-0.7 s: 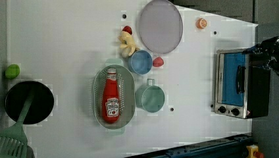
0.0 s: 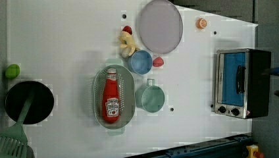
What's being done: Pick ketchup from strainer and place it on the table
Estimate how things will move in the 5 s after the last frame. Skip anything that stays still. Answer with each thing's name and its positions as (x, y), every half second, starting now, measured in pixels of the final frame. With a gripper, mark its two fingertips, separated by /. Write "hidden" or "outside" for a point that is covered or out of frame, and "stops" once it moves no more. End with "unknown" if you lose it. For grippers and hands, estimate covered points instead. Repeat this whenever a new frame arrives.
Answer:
red ketchup bottle: (111, 98) (111, 98) (111, 98) (111, 98) (111, 98) (111, 98) (110, 97) (114, 94) (127, 93) (146, 80) (187, 61)
black robot gripper: (262, 73)/(275, 92) (212, 87)/(223, 101) (161, 100)/(171, 111) (115, 112)/(124, 119) (106, 115)/(119, 118) (102, 111)/(116, 112) (100, 106)/(115, 107) (104, 104)/(118, 105) (114, 102)/(129, 104) (130, 90)/(146, 92) (172, 68)/(187, 72)

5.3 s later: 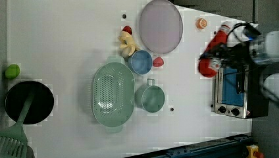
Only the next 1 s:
red ketchup bottle: (215, 52) (234, 55) (201, 68)
black robot gripper: (200, 56)/(214, 62) (220, 58)/(232, 63) (190, 71)/(201, 75)

